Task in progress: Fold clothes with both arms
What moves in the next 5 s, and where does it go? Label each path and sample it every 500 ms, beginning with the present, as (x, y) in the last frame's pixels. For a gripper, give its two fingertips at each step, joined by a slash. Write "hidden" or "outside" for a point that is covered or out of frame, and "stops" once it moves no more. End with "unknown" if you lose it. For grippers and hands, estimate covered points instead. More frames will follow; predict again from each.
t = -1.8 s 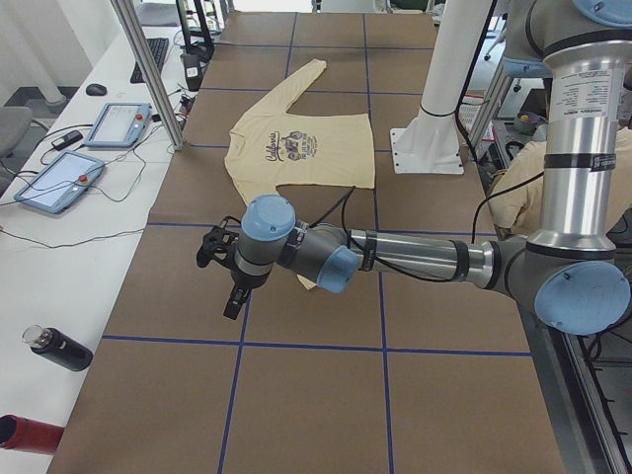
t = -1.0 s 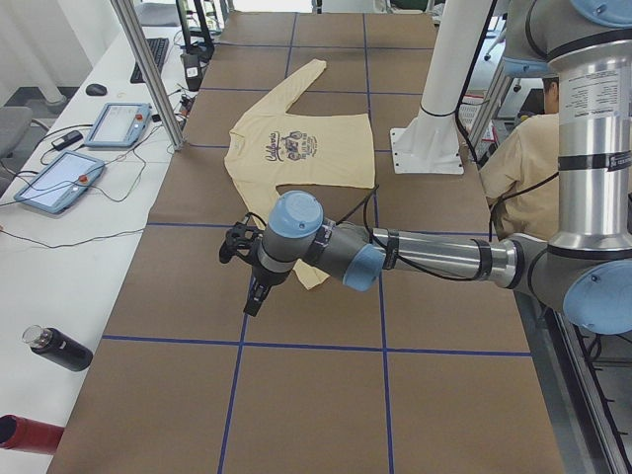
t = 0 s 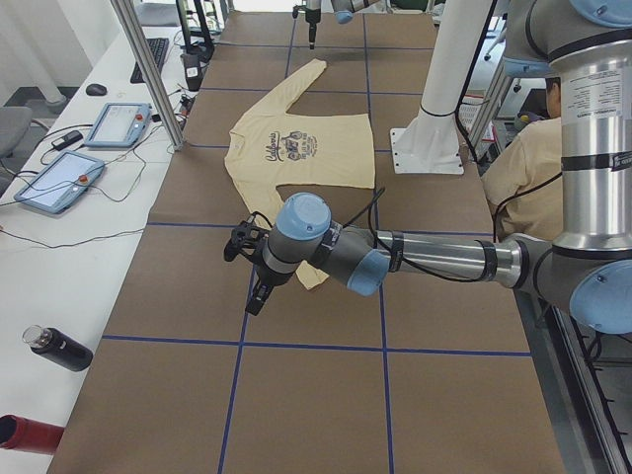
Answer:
robot's left gripper: (252, 308)/(268, 277) (251, 308)/(268, 277) (251, 308)/(268, 277) (251, 309)/(268, 278) (251, 309)/(268, 278) (252, 310)/(268, 279) (252, 311)/(269, 279) (251, 313)/(268, 282) (248, 320)/(267, 289) stops
robot's right gripper: (313, 49)/(315, 42) (312, 59)/(314, 51) (313, 62)/(314, 55) (315, 62)/(316, 56) (316, 62)/(316, 59) (316, 61)/(316, 61) (302, 61)/(302, 61) (275, 84)/(275, 84) (256, 113)/(256, 112) (265, 135)/(266, 135) (266, 146)/(266, 146)

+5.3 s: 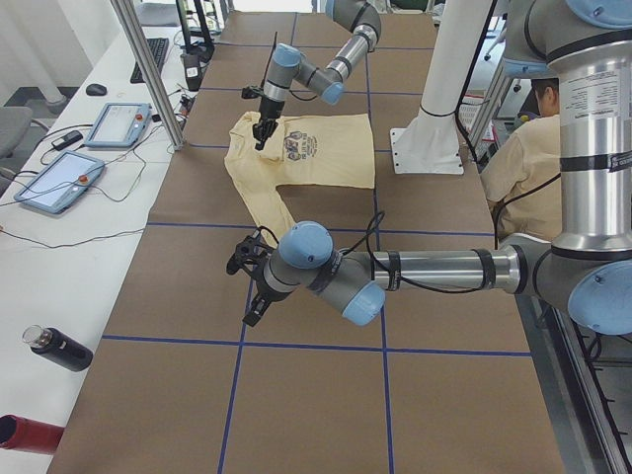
robot's left gripper: (250, 316)/(269, 286) (254, 310)/(273, 280) (275, 289)/(288, 260) (303, 290)/(311, 264) (306, 291)/(312, 270) (300, 289)/(306, 273) (302, 290)/(307, 276) (304, 290)/(307, 280) (306, 292)/(309, 283) (308, 288)/(308, 286) (307, 271)/(307, 271)
robot's right gripper: (259, 150)/(260, 150) (250, 151)/(260, 148) (258, 124)/(271, 121) (271, 96)/(280, 93) (273, 92)/(282, 89) stops

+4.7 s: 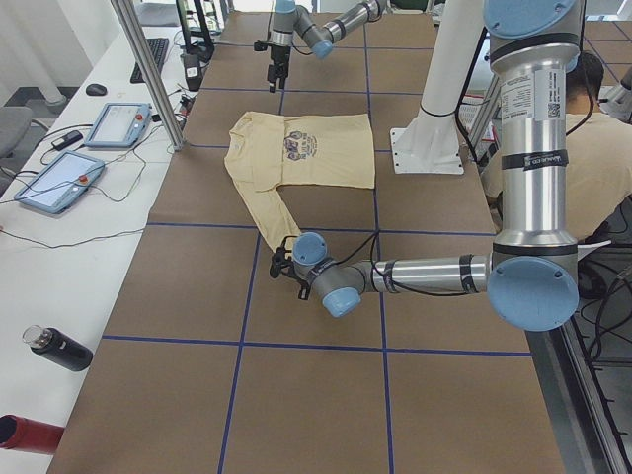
yellow long-sleeve shirt: (293, 165) (293, 163) (293, 161) (294, 155) stops
robot's left gripper: (308, 286)/(308, 286) (308, 255)/(308, 255) (288, 189)/(288, 188) (271, 116)/(271, 116) (266, 85)/(266, 85) (262, 80)/(262, 80) (269, 83)/(269, 83) (275, 88)/(273, 79) (290, 104)/(286, 88) (306, 120)/(304, 103) (311, 140)/(311, 122)
robot's right gripper: (273, 93)/(282, 90) (275, 87)/(283, 84) (282, 69)/(289, 66) (290, 58)/(295, 54) (292, 51)/(297, 46) (293, 51)/(297, 45) (294, 51)/(298, 46) (293, 52)/(298, 47) (295, 58)/(302, 54) (320, 79)/(330, 77) (347, 98)/(357, 96)

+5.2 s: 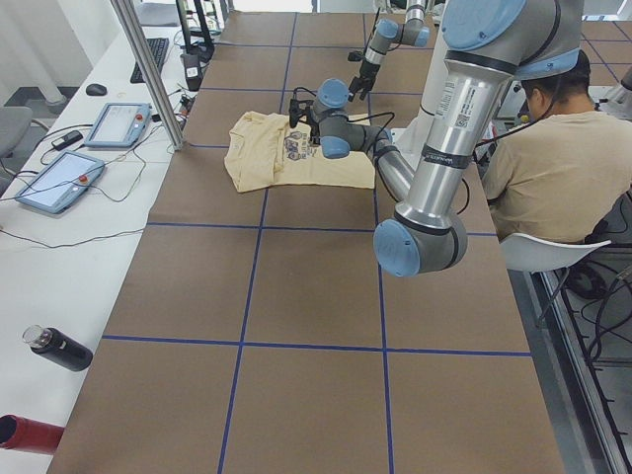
robot's right gripper: (351, 101)/(361, 100) (355, 111)/(365, 107) (358, 116)/(368, 111) (360, 117)/(369, 112) (361, 117)/(368, 114) (363, 117)/(365, 115) stops

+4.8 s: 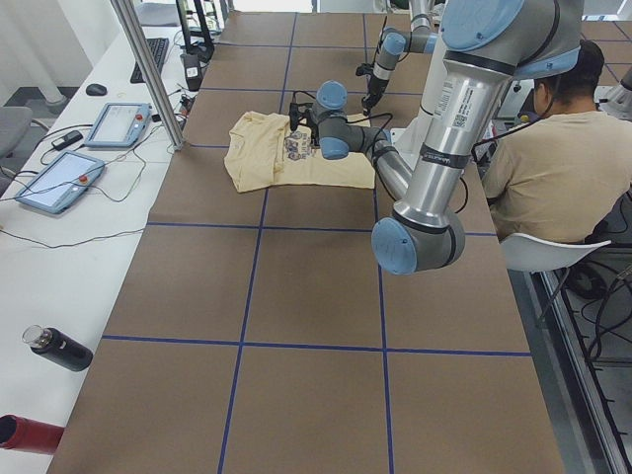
robot's left gripper: (312, 144)/(312, 126) (308, 153)/(307, 136) (316, 166)/(314, 149) (338, 176)/(334, 158) (344, 175)/(341, 162) (352, 175)/(349, 166) (361, 182)/(358, 173) (367, 185)/(364, 176) (369, 188)/(366, 179) stops

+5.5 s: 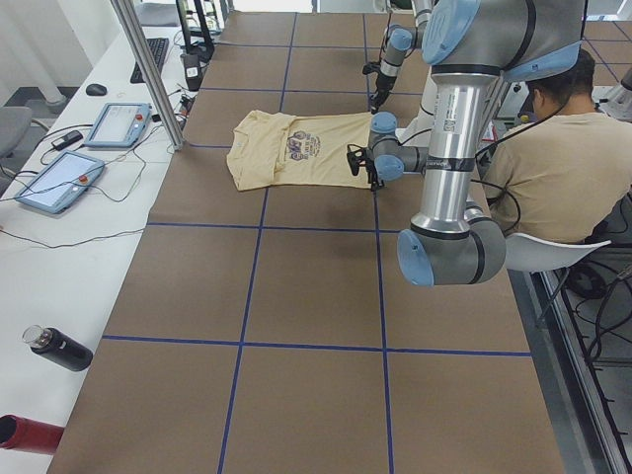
yellow long-sleeve shirt: (300, 150) (300, 150) (300, 150) (300, 150) (299, 149) (292, 149) (285, 148) (280, 149) (274, 150) stops
robot's left gripper: (373, 191)/(371, 183) (373, 190)/(371, 185) (374, 190)/(372, 184) (373, 188)/(372, 186) (376, 174)/(376, 174) (367, 155)/(367, 155) (316, 155)/(316, 154) (277, 162)/(277, 162) (253, 167)/(253, 167) (240, 174)/(240, 173) (238, 181)/(238, 181)
robot's right gripper: (374, 114)/(375, 114) (375, 114)/(375, 114) (374, 114)/(375, 114) (374, 114)/(375, 114) (375, 110)/(375, 110) (362, 99)/(362, 99) (326, 94)/(326, 94) (284, 89)/(285, 89) (264, 97)/(265, 97) (259, 107)/(260, 107) (261, 110)/(261, 110)

